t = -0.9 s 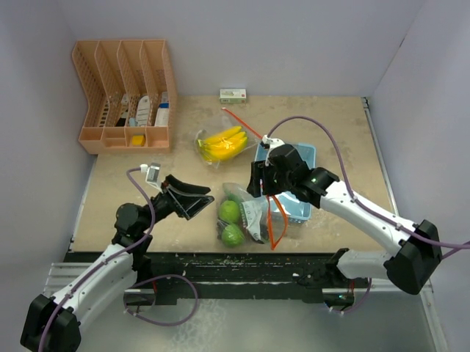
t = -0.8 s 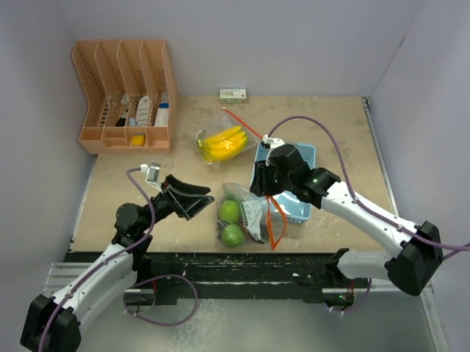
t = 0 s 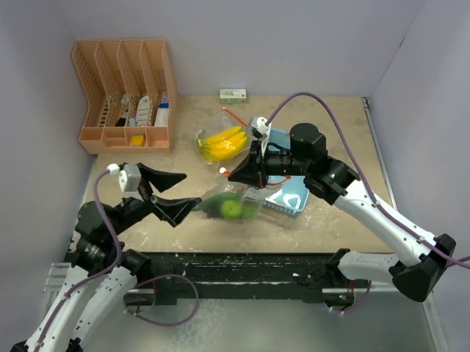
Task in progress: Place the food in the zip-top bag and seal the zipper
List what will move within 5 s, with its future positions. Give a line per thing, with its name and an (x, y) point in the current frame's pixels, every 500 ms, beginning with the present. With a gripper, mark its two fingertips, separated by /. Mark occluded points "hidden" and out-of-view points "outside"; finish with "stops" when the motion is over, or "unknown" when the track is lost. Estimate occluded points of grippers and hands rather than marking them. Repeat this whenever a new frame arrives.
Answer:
clear zip-top bag with green produce: (239, 197) (236, 206) (233, 208) (229, 208) (226, 208) (220, 211) (219, 215) stops
robot's left gripper: (187, 175)/(200, 196) (204, 182)/(210, 201) (214, 181)/(216, 194) (220, 181)/(221, 184) (225, 184)/(225, 184) (214, 191)/(214, 191) (213, 193)/(213, 193) (207, 195)/(207, 195) (204, 193)/(205, 194) (205, 188)/(210, 196) (214, 194)/(214, 194)
robot's right gripper: (228, 177)/(228, 176) (229, 187)/(229, 187) (226, 185)/(226, 185) (224, 183)/(224, 183) (226, 184)/(229, 173) (234, 191)/(235, 168) (217, 194)/(214, 177) (209, 205)/(207, 192) (207, 205)/(207, 205) stops

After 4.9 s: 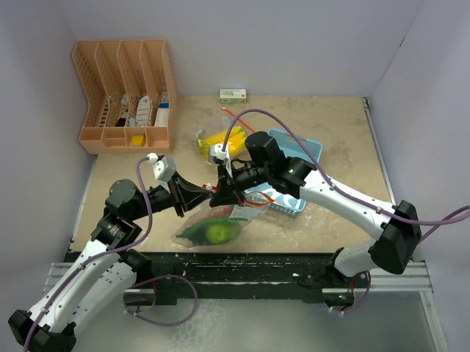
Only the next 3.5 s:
clear zip-top bag with green produce: (220, 217) (219, 217) (218, 217) (215, 217) (211, 218) (199, 214) (184, 207) (169, 200)
robot's left gripper: (214, 193)/(214, 193) (211, 196)/(211, 196) (211, 196)/(211, 196) (211, 196)/(211, 196) (209, 197)/(209, 197) (186, 181)/(186, 181) (156, 167)/(156, 167) (147, 161)/(161, 164)
robot's right gripper: (209, 205)/(209, 205) (219, 206)/(218, 191) (206, 200)/(207, 186) (203, 191)/(203, 190) (211, 191)/(211, 190) (225, 190)/(225, 190) (237, 193)/(237, 192) (237, 192)/(253, 176)

